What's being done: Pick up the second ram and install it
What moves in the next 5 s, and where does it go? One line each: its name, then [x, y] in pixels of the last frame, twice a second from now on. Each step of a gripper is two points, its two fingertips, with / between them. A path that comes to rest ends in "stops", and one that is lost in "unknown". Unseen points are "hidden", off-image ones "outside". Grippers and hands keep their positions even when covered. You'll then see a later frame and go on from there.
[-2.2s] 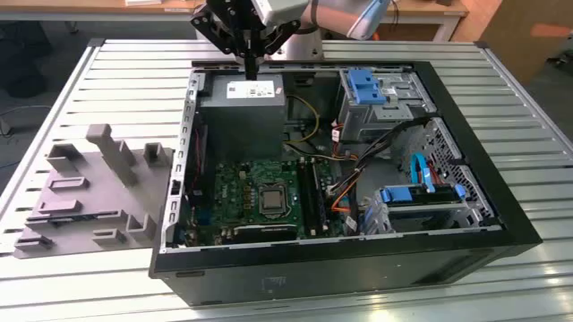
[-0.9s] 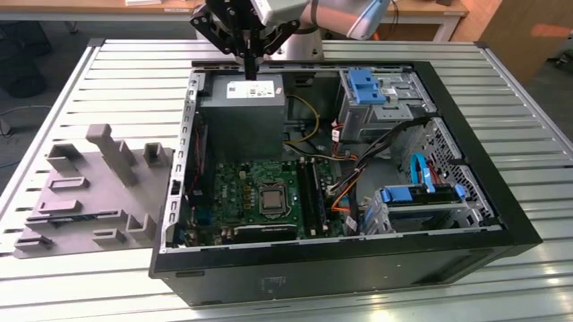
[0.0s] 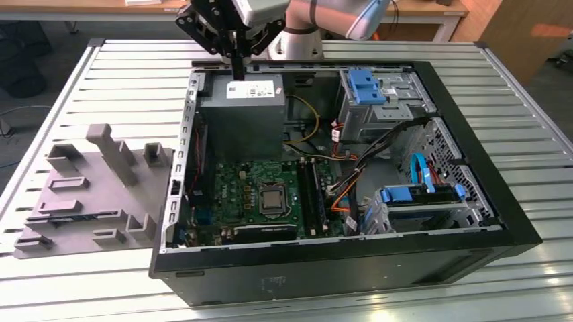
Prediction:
gripper: [242, 79]/[241, 79] [235, 80]/[235, 80] [225, 80]/[224, 80] [212, 81]/[211, 81] [196, 81]/[196, 81] [181, 82]/[180, 82] [165, 82]/[165, 82] [149, 83]/[148, 83] [133, 84]/[133, 84] [119, 86]/[118, 86] [103, 87]/[103, 87]

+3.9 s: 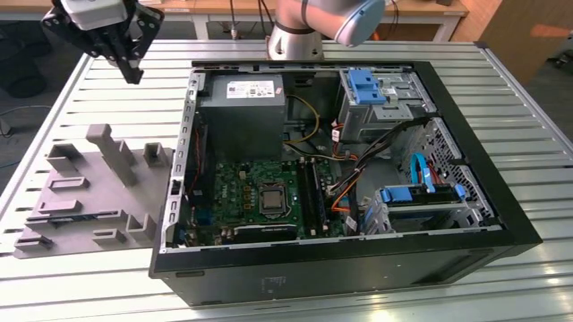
gripper: [136, 84]/[136, 84] [122, 86]/[121, 86] [106, 87]/[106, 87] [92, 89]/[92, 89] [81, 92]/[80, 92] [72, 96]/[72, 96] [66, 103]/[65, 103] [59, 109]/[59, 109] [53, 116]/[53, 116] [49, 124]/[49, 124] [48, 131]/[47, 131]

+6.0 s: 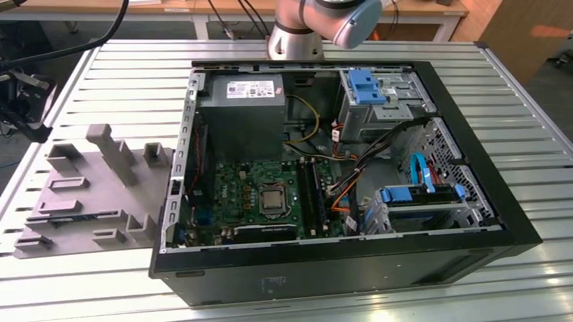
gripper: [46, 143]/[46, 143] [46, 144]/[46, 144] [47, 146]/[47, 146] [50, 153]/[49, 153] [52, 160]/[52, 160] [55, 166]/[55, 166] [58, 170]/[57, 170] [58, 171]/[57, 171] [57, 172]/[56, 172] stops

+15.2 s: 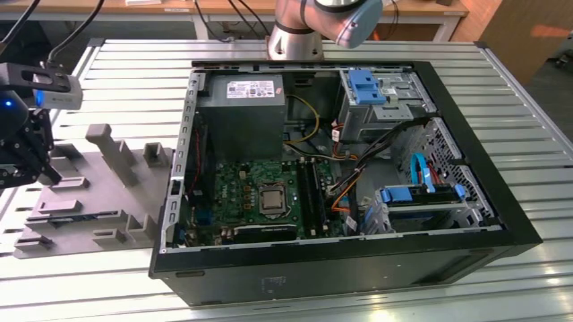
gripper: [55, 186]/[55, 187] [58, 189]/[58, 189] [60, 193]/[60, 193] [62, 198]/[62, 198] [63, 204]/[63, 204] [66, 208]/[66, 209] [69, 212]/[69, 212] [70, 213]/[70, 214] [71, 213]/[70, 214] [73, 209]/[69, 218] [74, 207]/[68, 222]

